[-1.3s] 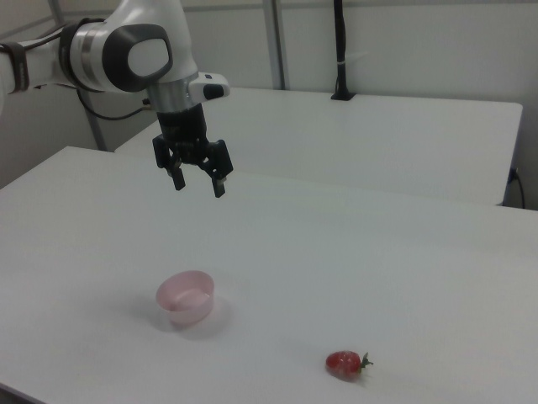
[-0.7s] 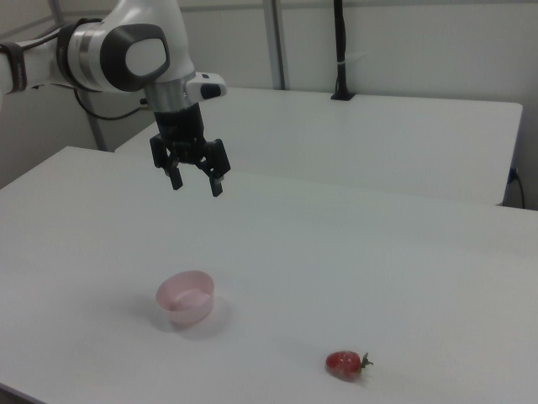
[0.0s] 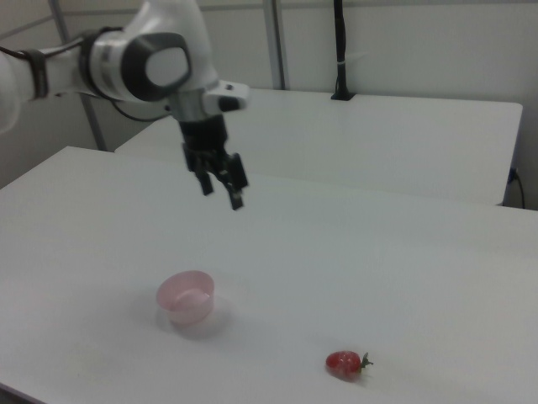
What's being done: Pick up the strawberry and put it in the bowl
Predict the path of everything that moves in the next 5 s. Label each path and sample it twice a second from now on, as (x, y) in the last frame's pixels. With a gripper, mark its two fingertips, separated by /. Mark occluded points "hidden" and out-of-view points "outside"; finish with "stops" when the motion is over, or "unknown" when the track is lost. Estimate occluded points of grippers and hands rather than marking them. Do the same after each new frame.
red strawberry: (346, 364) (346, 364) (346, 364) (346, 360) (343, 338) (340, 317) (324, 299) (243, 297) (193, 296) (195, 296) (197, 296)
gripper: (239, 207)/(212, 194) (311, 261)/(294, 237) (343, 317)/(332, 282) (351, 372)/(342, 335) (358, 382)/(352, 360) (358, 377)/(353, 359) (350, 304)/(344, 288) (239, 239)/(237, 237) (195, 246)/(193, 245) (197, 250)/(193, 248) (205, 255)/(178, 247)

